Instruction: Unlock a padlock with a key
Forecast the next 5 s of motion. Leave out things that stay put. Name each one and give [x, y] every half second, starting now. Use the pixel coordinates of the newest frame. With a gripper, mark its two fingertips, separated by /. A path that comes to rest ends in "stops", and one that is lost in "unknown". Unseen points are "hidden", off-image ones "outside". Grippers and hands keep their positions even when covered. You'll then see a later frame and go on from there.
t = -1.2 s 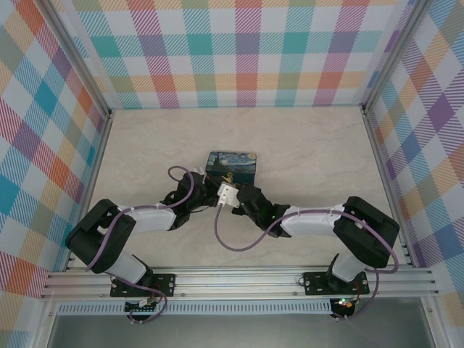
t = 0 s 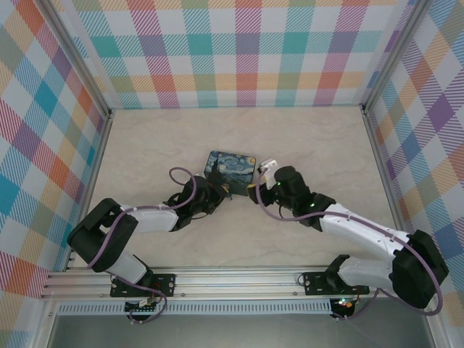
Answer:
robot's left gripper: [226, 191]/[227, 190] [227, 194]/[228, 193] [232, 195]/[239, 191] [233, 186]/[242, 182] [201, 173]/[212, 165] [187, 179]/[198, 169] [191, 173]/[201, 164] [205, 157]/[213, 150] [211, 156]/[219, 149] stops
robot's right gripper: [249, 185]/[262, 177] [258, 188]/[272, 184] [259, 189]/[273, 185] [254, 190]/[270, 185] [244, 180]/[262, 180] [234, 163]/[248, 162] [234, 153]/[249, 150] [239, 194]/[250, 187] [232, 192]/[241, 186] [230, 190]/[237, 185] [230, 190]/[233, 188]

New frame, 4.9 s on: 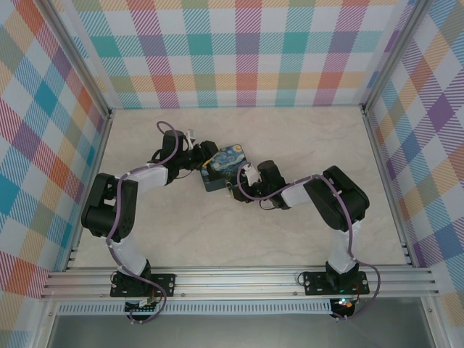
small blue padlock with key: [232, 189] [237, 187] [245, 182] [247, 180] hidden hidden [260, 187] [260, 214] [261, 219] stops
robot's left gripper: [212, 155]/[219, 148] [213, 156]/[220, 150] [220, 165]/[228, 159] [223, 166]/[232, 161] [224, 167]/[233, 162] [222, 168]/[232, 163] [198, 164]/[210, 157] [175, 165]/[191, 158] [163, 179]/[180, 169] [145, 179]/[165, 166] [128, 188]/[153, 178]
robot's right gripper: [230, 190]/[234, 188] [235, 187]/[237, 186] [246, 183]/[247, 183] [247, 178]/[248, 178] [245, 168]/[246, 167] [254, 163]/[256, 163] [261, 180]/[262, 180] [260, 214]/[261, 215] [258, 219]/[265, 221] [268, 192]/[290, 193] [305, 172]/[330, 173]

